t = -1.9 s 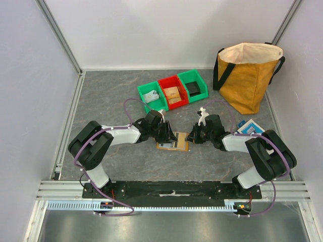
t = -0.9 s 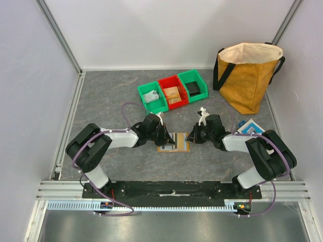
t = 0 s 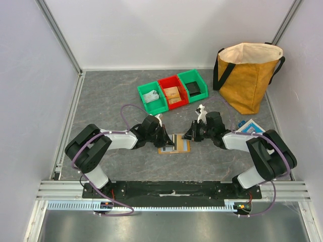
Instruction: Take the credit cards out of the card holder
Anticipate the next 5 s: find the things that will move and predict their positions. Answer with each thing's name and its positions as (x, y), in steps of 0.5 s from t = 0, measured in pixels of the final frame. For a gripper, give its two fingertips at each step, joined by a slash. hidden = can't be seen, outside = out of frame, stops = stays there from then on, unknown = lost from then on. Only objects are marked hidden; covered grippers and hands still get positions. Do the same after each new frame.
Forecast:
gold credit card: (177, 142) (177, 143) (176, 143) (174, 143) (171, 139) (168, 133) (173, 129) (173, 125) hidden hidden hidden
robot's left gripper: (174, 145)/(174, 145) (173, 146)/(173, 146) (172, 147)/(173, 146) (174, 145)/(174, 145) (166, 147)/(166, 147) (165, 137)/(165, 137) (171, 133)/(171, 133) (164, 125)/(170, 130) (158, 124)/(168, 121) (163, 125)/(169, 121) (166, 124)/(166, 124)
robot's right gripper: (182, 138)/(183, 138) (184, 140)/(184, 140) (184, 140)/(184, 140) (184, 140)/(184, 140) (184, 140)/(185, 140) (180, 129)/(185, 125) (176, 132)/(177, 127) (175, 122)/(175, 122) (172, 126)/(172, 126) (172, 127)/(172, 127) (169, 132)/(175, 125)

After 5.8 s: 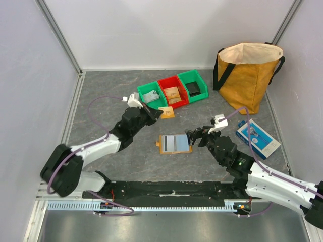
gold credit card: (167, 112) (170, 94) stops
robot's left gripper: (162, 111)/(162, 111) (169, 88)/(169, 88) (170, 88)/(175, 85) (165, 90)/(174, 87) (160, 117)/(169, 116) (159, 136)/(165, 136) (164, 140)/(168, 140) (164, 146)/(165, 146) (165, 146)/(165, 146) stops
robot's right gripper: (186, 130)/(202, 126) (188, 130)/(203, 127) (190, 132)/(206, 129) (190, 133)/(206, 130) (180, 140)/(195, 134) (174, 141)/(183, 138) (172, 137)/(177, 137) (172, 141)/(175, 141) (175, 142)/(176, 142) (176, 142)/(176, 142) (178, 143)/(178, 143)

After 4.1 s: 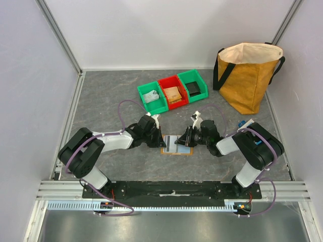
robot's left gripper: (165, 146)/(165, 146) (166, 146)/(166, 146) (166, 146)/(166, 146) (169, 141)/(170, 141) (168, 144)/(168, 144) stops

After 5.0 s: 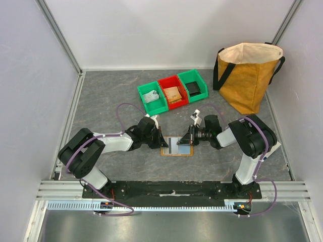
silver credit card: (173, 145) (176, 145) (175, 145) (182, 138) (188, 130) (176, 129) (163, 129) (158, 126) (153, 122) (147, 114) (149, 103)
robot's left gripper: (167, 146)/(167, 146) (167, 146)/(167, 146) (167, 146)/(167, 146) (166, 147)/(166, 147) (160, 143)/(170, 141) (162, 134)/(171, 127) (162, 133)/(169, 126) (165, 129)/(165, 129) (153, 124)/(153, 124) (144, 112)/(144, 112) (148, 92)/(148, 92)
robot's right gripper: (178, 143)/(178, 143) (181, 142)/(181, 142) (179, 143)/(179, 143) (186, 141)/(186, 141) (190, 129)/(190, 129) (179, 130)/(179, 130) (171, 132)/(171, 132) (167, 135)/(167, 135) (167, 130)/(182, 119) (185, 124)/(200, 122) (191, 126)/(206, 125)

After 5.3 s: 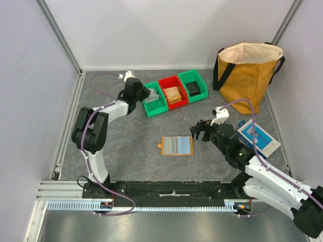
robot's left gripper: (149, 91)/(149, 91) (147, 91)/(154, 88) (137, 88)/(147, 85) (151, 129)/(161, 130) (154, 142)/(160, 143) (155, 146)/(155, 146) (154, 148)/(154, 148) stops
robot's right gripper: (190, 127)/(206, 124) (189, 132)/(203, 128) (188, 136)/(203, 133) (183, 140)/(197, 136) (170, 146)/(184, 139) (167, 149)/(179, 141) (167, 150)/(180, 141) (178, 143)/(190, 136) (164, 149)/(175, 138) (164, 154)/(173, 144) (165, 154)/(173, 145)

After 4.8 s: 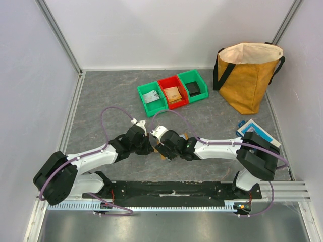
tan card holder: (173, 146) (173, 146) (173, 145) (171, 143) (171, 143) (171, 143) (171, 142) (170, 140) (168, 141) (166, 144) (166, 144)
robot's left gripper: (153, 150)/(153, 150) (153, 150)/(153, 150) (153, 150)/(153, 150) (154, 151)/(154, 151) (153, 151)/(153, 151) (153, 151)/(153, 151) (153, 151)/(153, 151) (153, 152)/(153, 152) (153, 154)/(153, 154) (143, 151)/(145, 150) (146, 136)/(154, 135)
robot's right gripper: (166, 154)/(173, 144) (165, 155)/(172, 146) (167, 152)/(170, 148) (177, 143)/(177, 142) (187, 140)/(195, 137) (165, 150)/(175, 140) (166, 153)/(175, 143) (168, 147)/(175, 140) (174, 136)/(180, 131) (176, 137)/(182, 133) (172, 137)/(175, 135)

